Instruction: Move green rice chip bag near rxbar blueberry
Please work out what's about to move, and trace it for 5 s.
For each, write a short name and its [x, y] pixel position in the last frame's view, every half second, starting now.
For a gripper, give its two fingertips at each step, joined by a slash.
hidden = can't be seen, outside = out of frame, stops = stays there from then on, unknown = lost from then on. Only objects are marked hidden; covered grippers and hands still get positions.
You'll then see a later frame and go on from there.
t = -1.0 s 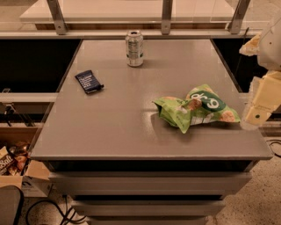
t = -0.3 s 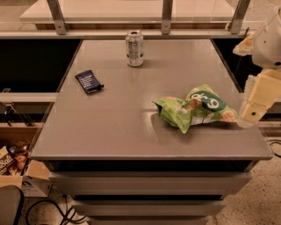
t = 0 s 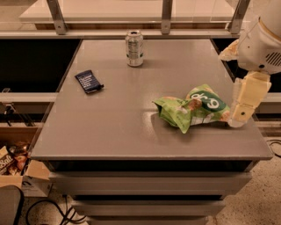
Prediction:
green rice chip bag: [196, 109] [196, 109] [196, 109] [196, 109] [197, 109] [201, 99] [202, 92] [200, 86] [195, 73] [186, 64] [179, 60]
robot gripper with yellow fingers: [234, 124]/[220, 57] [226, 129]/[206, 68] [213, 126]/[194, 85] [202, 120]/[188, 98] [199, 112]/[189, 97] [200, 98]/[193, 86] [200, 91]/[193, 80] [197, 84]/[191, 74] [191, 72]/[185, 62] [183, 62]/[177, 53] [177, 58]/[171, 48]

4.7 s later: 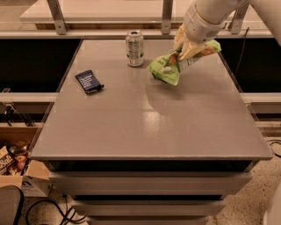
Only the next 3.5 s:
green rice chip bag: [183, 61] [177, 59] [170, 57] [166, 55] [165, 54] [166, 57] [166, 60] [167, 62]
robot gripper with yellow fingers: [180, 59]/[175, 50] [175, 57]/[169, 48] [169, 55]/[164, 46] [165, 54]/[160, 44] [163, 54]/[158, 44] [161, 52]/[157, 45] [160, 51]/[156, 46] [159, 50]/[155, 47]

